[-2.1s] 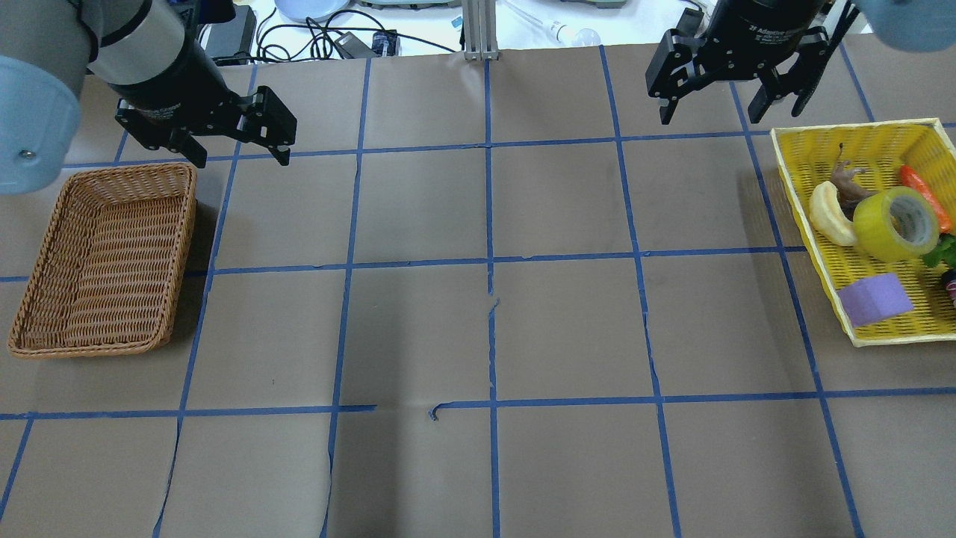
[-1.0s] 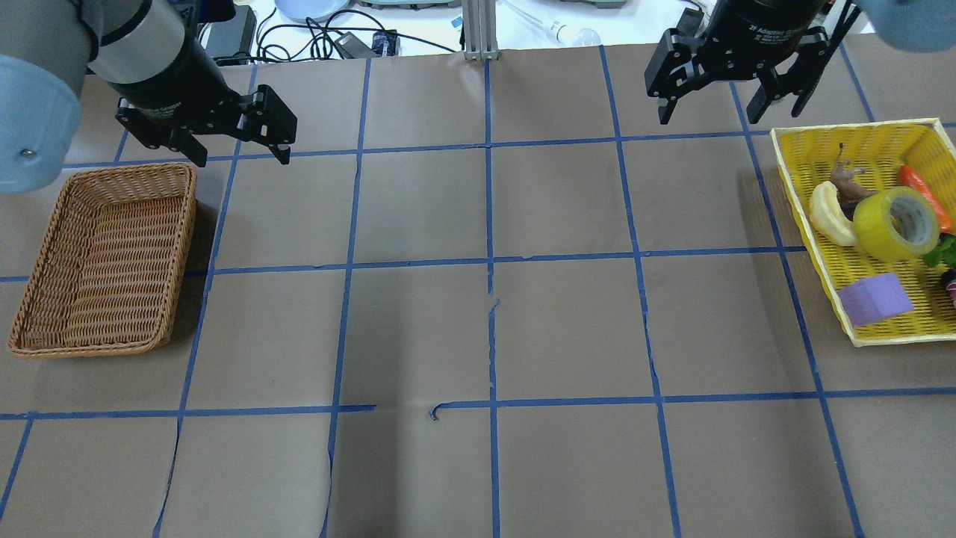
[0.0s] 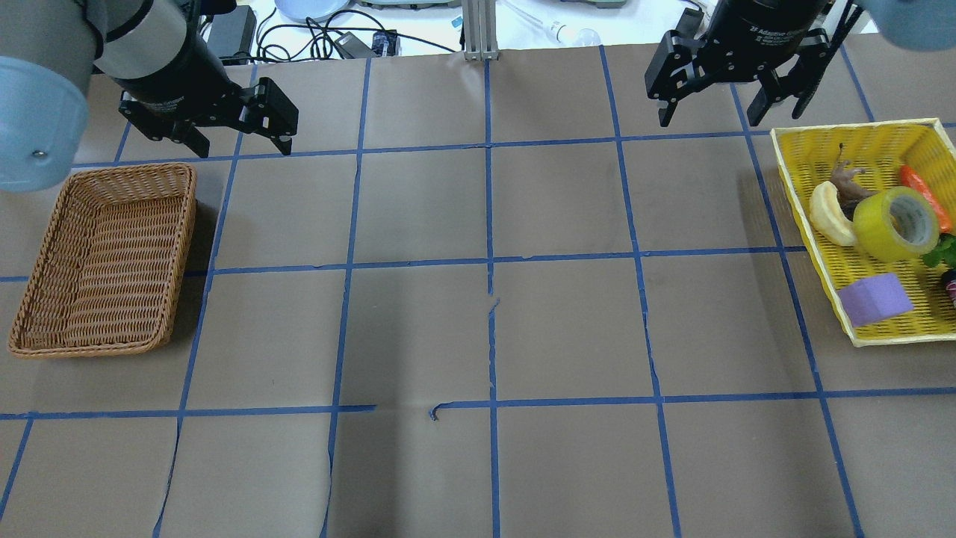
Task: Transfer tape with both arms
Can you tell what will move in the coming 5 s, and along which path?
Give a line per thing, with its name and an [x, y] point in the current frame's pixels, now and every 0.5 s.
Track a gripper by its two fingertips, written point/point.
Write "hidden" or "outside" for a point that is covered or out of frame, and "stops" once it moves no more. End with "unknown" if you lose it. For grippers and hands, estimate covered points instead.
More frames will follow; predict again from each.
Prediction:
yellow tape roll: [895, 224] [895, 224] [895, 224] [895, 224] [895, 224] [895, 224] [895, 224] [895, 224] [895, 225] [899, 212] [843, 211]
robot's right gripper: [666, 120]/[748, 120] [667, 120]/[749, 120] [668, 119]/[750, 119] [671, 119]/[753, 119] [703, 107]/[779, 101] [833, 145]/[898, 135] [884, 166]/[933, 157] [868, 203]/[907, 197] [864, 215]/[899, 210] [877, 213]/[886, 211] [873, 177]/[884, 176]

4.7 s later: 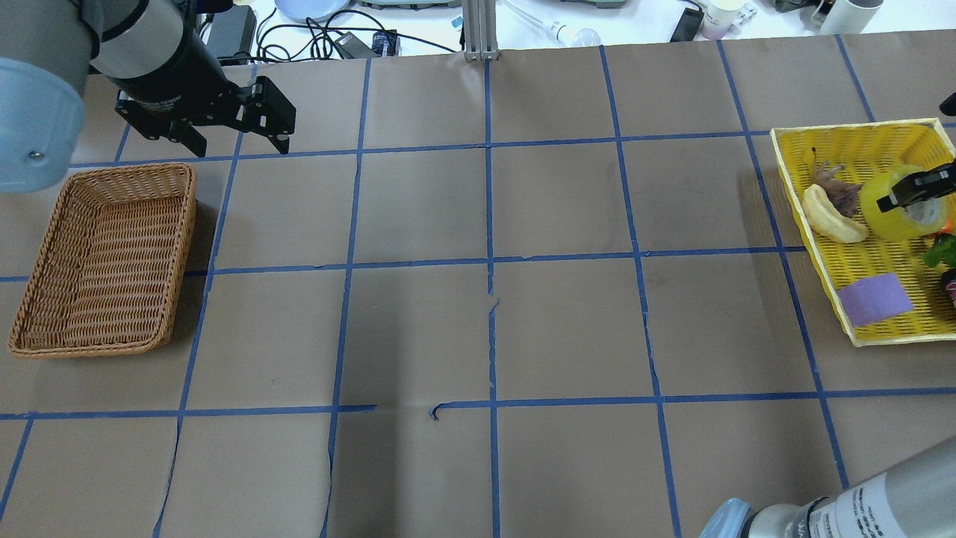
yellow tape roll: [902, 203] [798, 217] [694, 232] [589, 246] [529, 305] [498, 338] stops
robot's left gripper: [208, 150]/[283, 146] [207, 150]/[283, 146] [207, 150]/[283, 146] [207, 149]/[283, 146] [207, 149]/[283, 146] [207, 149]/[282, 146] [207, 149]/[282, 146] [207, 150]/[283, 146] [213, 161]/[288, 157] [305, 208]/[375, 201] [398, 278]/[458, 272]
robot's right gripper: [885, 202]/[895, 201] [830, 162]/[842, 160] [669, 168]/[683, 168] [554, 226]/[567, 228] [488, 295]/[501, 298] [463, 323]/[476, 326] [458, 330]/[483, 336] [445, 299]/[500, 314] [510, 201]/[576, 207] [601, 130]/[684, 132] [629, 161]/[713, 156]

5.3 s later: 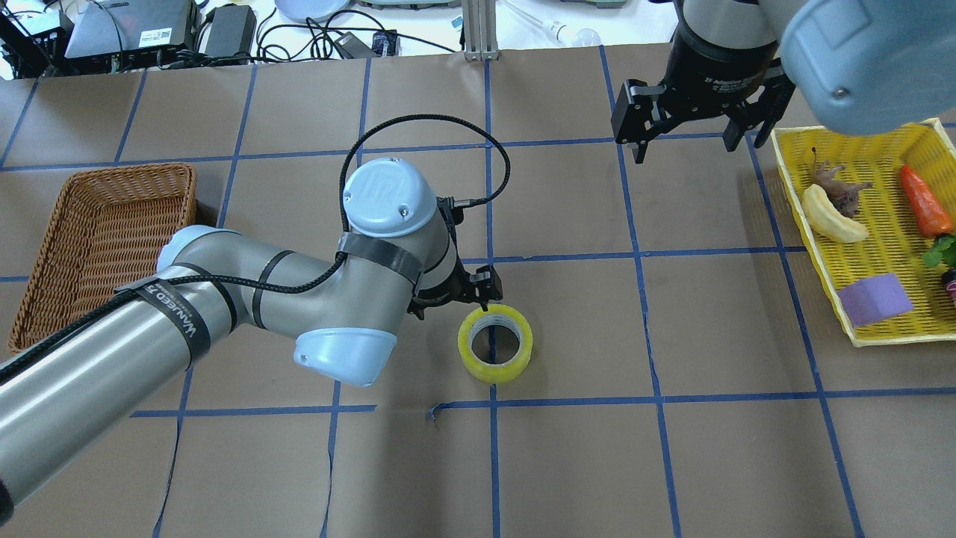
yellow tape roll: [494, 342] [494, 342] [494, 341] [485, 326] [426, 289] [342, 242] [208, 226] [144, 232] [133, 244] [121, 256] [117, 262]
robot's left gripper: [422, 309]/[480, 301] [441, 340]/[495, 331] [457, 342]/[489, 336] [459, 327]/[472, 326] [406, 303]/[420, 305] [323, 244]/[337, 246] [166, 212]/[178, 214] [68, 226]/[80, 228] [69, 247]/[80, 248] [70, 249]/[92, 251] [62, 207]/[102, 211]
robot's right gripper: [640, 156]/[724, 146] [661, 130]/[746, 123] [658, 131]/[743, 125] [657, 132]/[741, 126] stops

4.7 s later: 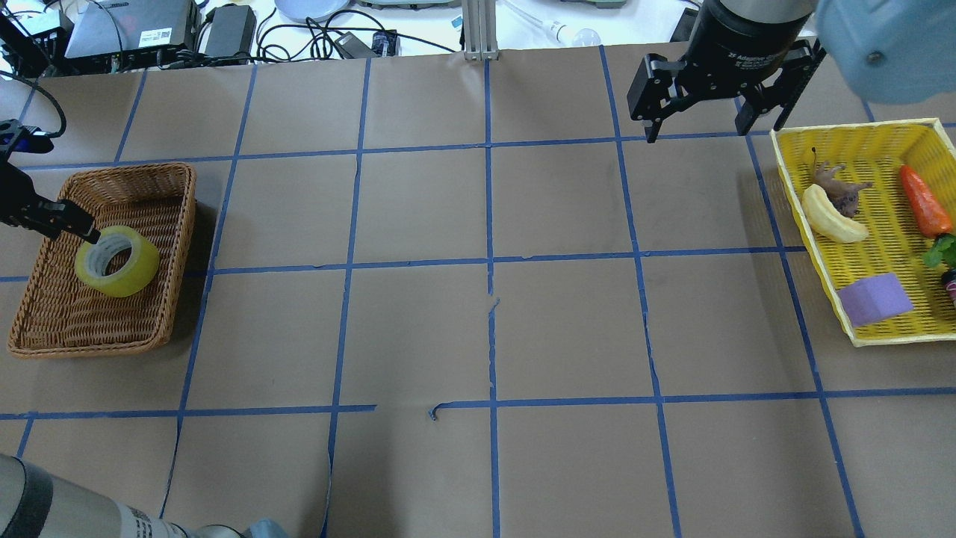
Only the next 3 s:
robot's left gripper: [60, 235]/[95, 238] [82, 187]/[124, 190] [195, 144]/[252, 144] [210, 140]/[283, 143] stops

